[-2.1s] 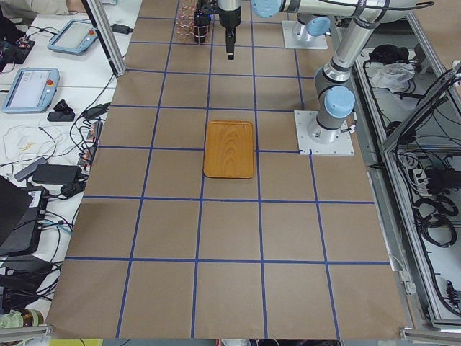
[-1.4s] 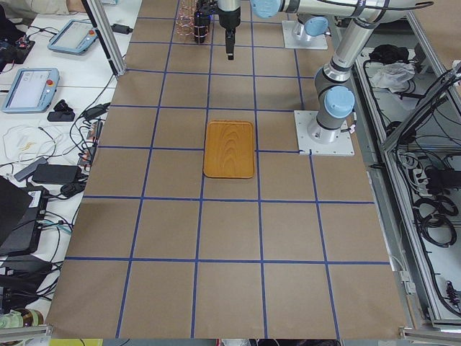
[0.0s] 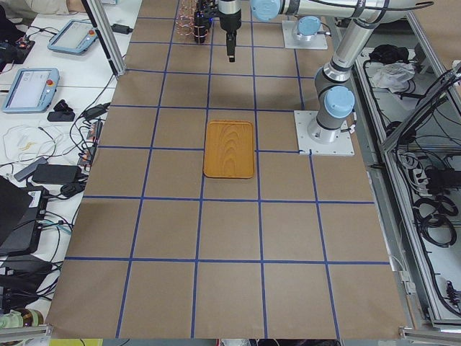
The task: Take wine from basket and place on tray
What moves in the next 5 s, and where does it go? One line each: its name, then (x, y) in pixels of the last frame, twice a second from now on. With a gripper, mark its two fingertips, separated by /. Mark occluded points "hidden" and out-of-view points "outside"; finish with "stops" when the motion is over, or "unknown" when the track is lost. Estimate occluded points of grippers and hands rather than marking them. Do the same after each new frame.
dark wine bottle: (202, 19) (202, 19) (202, 19) (202, 16) (202, 12) hidden hidden hidden hidden (231, 61) (231, 68)
robot's right gripper: outside outside outside (204, 0)/outside outside outside outside outside (234, 28)/(236, 24) (233, 49)/(235, 45) (233, 56)/(235, 51)

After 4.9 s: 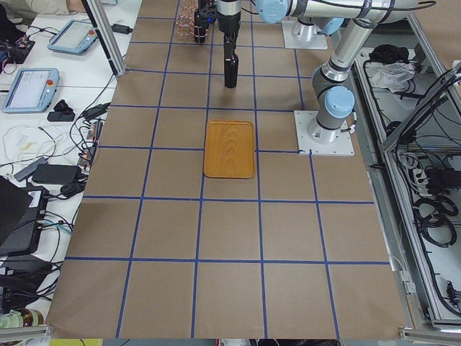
robot's left gripper: (229, 66)/(230, 51) (230, 66)/(231, 52) (228, 62)/(230, 48) (231, 42)/(237, 30) (230, 42)/(236, 30) (223, 52)/(230, 39) (223, 56)/(229, 44) (225, 57)/(230, 47) (226, 57)/(230, 49) (229, 53)/(229, 53) (229, 54)/(230, 51)
robot's right gripper: (233, 55)/(235, 51) (222, 43)/(227, 35) outside outside outside stops

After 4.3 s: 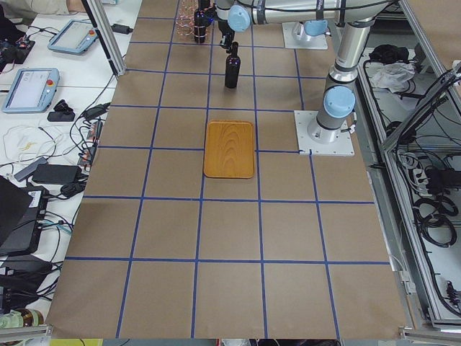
dark wine bottle: (233, 68) (231, 68) (230, 68) (229, 68) (230, 67) (231, 67) (231, 65) (224, 66) (217, 87) (219, 117) (221, 127)
robot's left gripper: (228, 54)/(230, 52) (229, 53)/(230, 53) (227, 56)/(232, 46) (227, 56)/(233, 43) (229, 55)/(235, 44) (231, 55)/(236, 47) (233, 54)/(235, 49) (225, 50)/(227, 45) (213, 71)/(216, 66) (218, 104)/(220, 98) (223, 118)/(225, 112)

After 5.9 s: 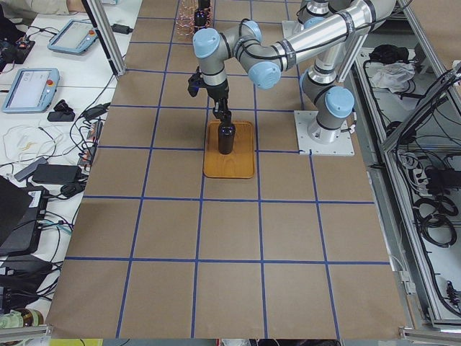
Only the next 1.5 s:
robot's left gripper: (224, 120)/(226, 113) (221, 116)/(224, 100) (220, 86)/(222, 70) (225, 61)/(227, 47)

